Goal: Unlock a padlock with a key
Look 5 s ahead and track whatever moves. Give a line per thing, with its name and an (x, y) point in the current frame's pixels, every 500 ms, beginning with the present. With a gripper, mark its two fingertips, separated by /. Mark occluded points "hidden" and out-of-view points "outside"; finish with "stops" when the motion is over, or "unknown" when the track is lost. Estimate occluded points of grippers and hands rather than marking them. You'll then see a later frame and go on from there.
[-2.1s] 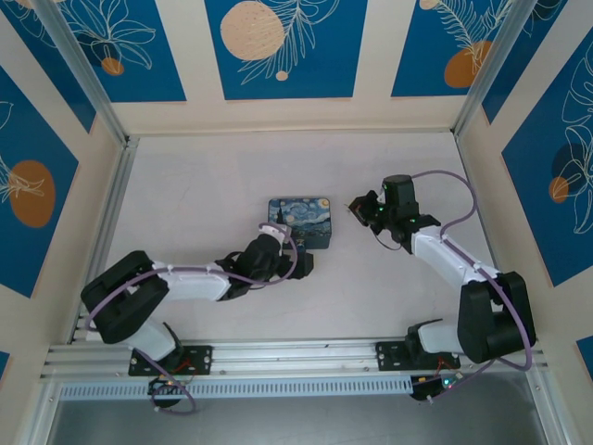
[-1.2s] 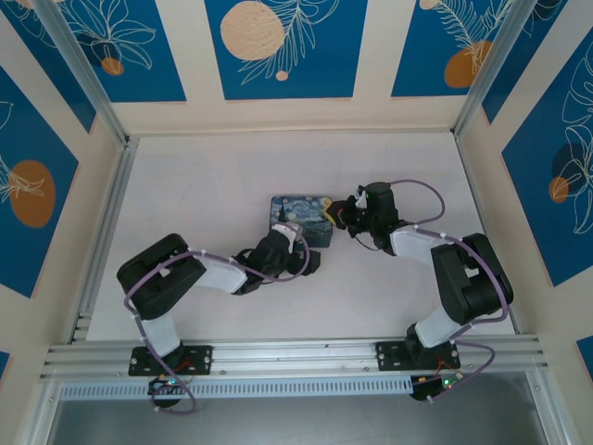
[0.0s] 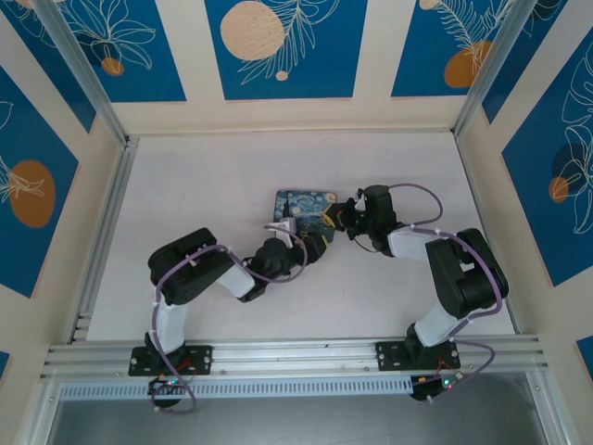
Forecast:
small silver keys on a ring: (321, 217) (321, 217) (322, 215) (326, 208) (338, 256) (334, 264) (331, 257) (325, 251) (320, 246) (315, 241) (313, 240)
robot's left gripper: (309, 242)/(325, 239) (308, 243)/(319, 238) (308, 242)/(313, 240) (309, 244)/(310, 243) (307, 247)/(308, 246) (310, 246)/(311, 245) (308, 237)/(309, 237) (306, 231)/(306, 231) (303, 233)/(303, 232) stops
robot's right gripper: (332, 209)/(332, 210) (331, 209)/(332, 210) (331, 209)/(332, 210) (336, 200)/(336, 201) (348, 247)/(349, 248) (346, 257)/(346, 257) (341, 252)/(341, 252) (338, 238)/(338, 238) (332, 235)/(332, 235) (328, 234)/(328, 235) (325, 233)/(326, 233)

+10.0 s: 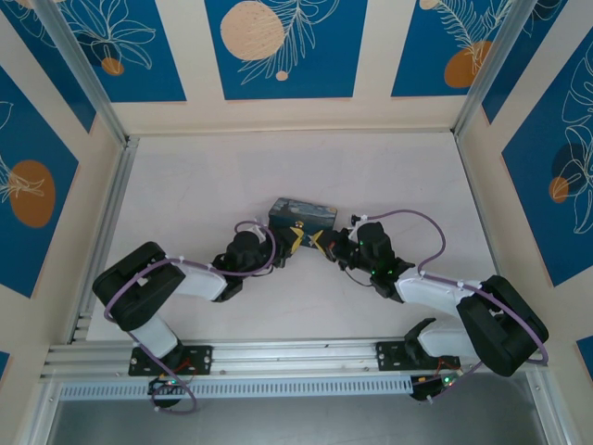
blue Starry Night tin box: (303, 222) (301, 223) (297, 222) (294, 223) (292, 223) (289, 221) (286, 221) (282, 220) (277, 215) stops
small blue padlock: (302, 234) (301, 231) (299, 231) (298, 231) (298, 231) (296, 230) (295, 228) (292, 225) stops
small silver keys on a ring: (310, 239) (309, 236) (308, 235) (308, 233) (307, 232) (305, 230) (303, 228) (299, 225) (295, 223) stops
robot's left gripper: (300, 233)/(300, 232) (300, 230)/(300, 229) (298, 231)/(298, 230) (297, 231)/(297, 230) (297, 230)/(297, 230) (295, 229)/(295, 229) (293, 227)/(293, 226) (291, 225)/(291, 224) (287, 224)/(287, 223) stops
robot's right gripper: (322, 232)/(322, 232) (322, 228)/(322, 228) (320, 226)/(320, 227) (319, 222)/(319, 223) (318, 222)/(318, 222) (316, 222)/(316, 222) (313, 217)/(313, 218) (309, 214)/(309, 215) (304, 213)/(304, 214) stops

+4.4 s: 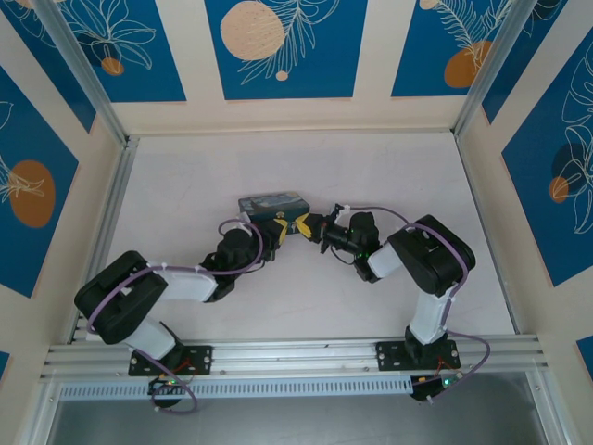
blue Starry Night tin box: (275, 214) (277, 217) (278, 220) (280, 221) (281, 219) (283, 218) (286, 221) (289, 223) stops
small blue padlock: (287, 224) (288, 226) (288, 227) (288, 229) (289, 231) (289, 234) (291, 237) (292, 242) stops
small silver keys on a ring: (294, 223) (294, 226) (295, 228) (295, 231) (295, 234) (295, 236) (297, 242) (296, 248) (300, 248) hidden hidden
robot's left gripper: (286, 224)/(286, 224) (285, 225)/(285, 224) (286, 226)/(286, 225) (288, 229)/(288, 229) (288, 230)/(288, 229) (288, 234)/(289, 233) (292, 237)/(292, 236) stops
robot's right gripper: (303, 214)/(303, 215) (303, 215)/(303, 216) (305, 217)/(305, 217) (305, 224)/(305, 224) (302, 221)/(302, 222) (302, 226)/(303, 227) (305, 221)/(315, 233) (308, 241)/(324, 237) (308, 248)/(321, 240) (305, 243)/(316, 236) (311, 239)/(312, 238)

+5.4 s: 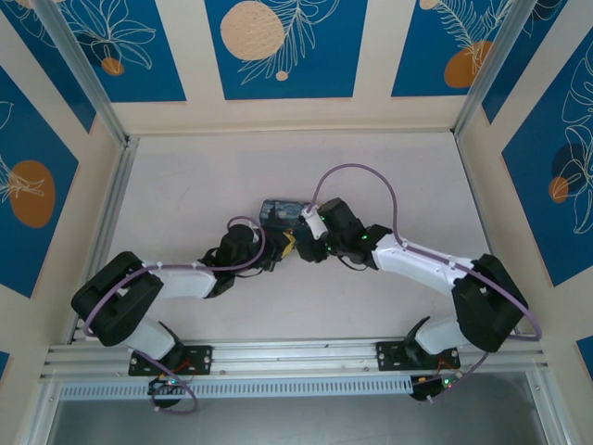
blue Starry Night tin box: (291, 226) (290, 233) (289, 233) (288, 229) (287, 224) (285, 219) (288, 220) (290, 220) (292, 218) (293, 216) (294, 213)
small blue padlock: (295, 243) (295, 257) (290, 258) (290, 256) (291, 254) (292, 252) (297, 251) (301, 250) (309, 242) (318, 231) (326, 221)
small silver keys on a ring: hidden (296, 264) (289, 265) (288, 264) (288, 263) (287, 262) (291, 261) (296, 260) (303, 250) (312, 238) (321, 226)
robot's left gripper: (293, 240)/(293, 240) (284, 258)/(291, 251) (265, 256)/(283, 241) (250, 250)/(272, 234) (250, 237)/(272, 221) (249, 237)/(271, 220) (249, 232)/(271, 216) (241, 230)/(269, 219) (242, 234)/(273, 228) (246, 235)/(276, 227) (254, 232)/(282, 223)
robot's right gripper: (307, 241)/(315, 237) (306, 251)/(321, 250) (296, 259)/(311, 261) (300, 225)/(314, 228) (297, 243)/(311, 245) (293, 247)/(306, 248) (299, 244)/(299, 244) (307, 246)/(308, 246) (309, 244)/(310, 244) (309, 242)/(309, 243) (326, 219)/(327, 220)

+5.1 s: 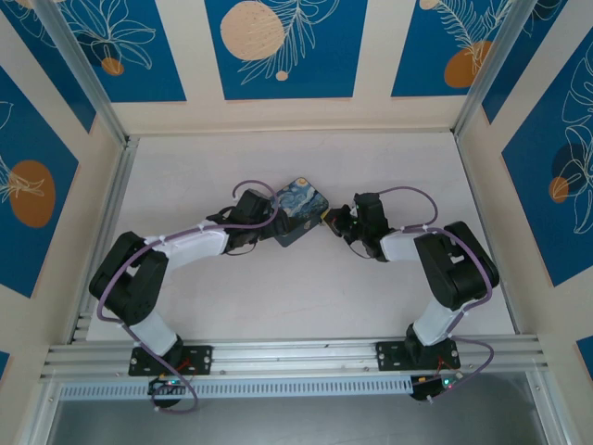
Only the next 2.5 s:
small blue padlock: (328, 219) (341, 243) (354, 267) (359, 272) stops
small silver keys on a ring: (322, 223) (334, 247) (345, 271) (352, 280) stops
robot's left gripper: (254, 232)/(282, 223) (250, 235)/(280, 226) (243, 233)/(273, 223) (226, 233)/(258, 224) (177, 205)/(215, 200) (165, 215)/(199, 212)
robot's right gripper: (332, 214)/(332, 215) (343, 228)/(344, 228) (357, 262)/(358, 264) (369, 251)/(388, 273) (398, 207)/(428, 226) (396, 214)/(428, 223)

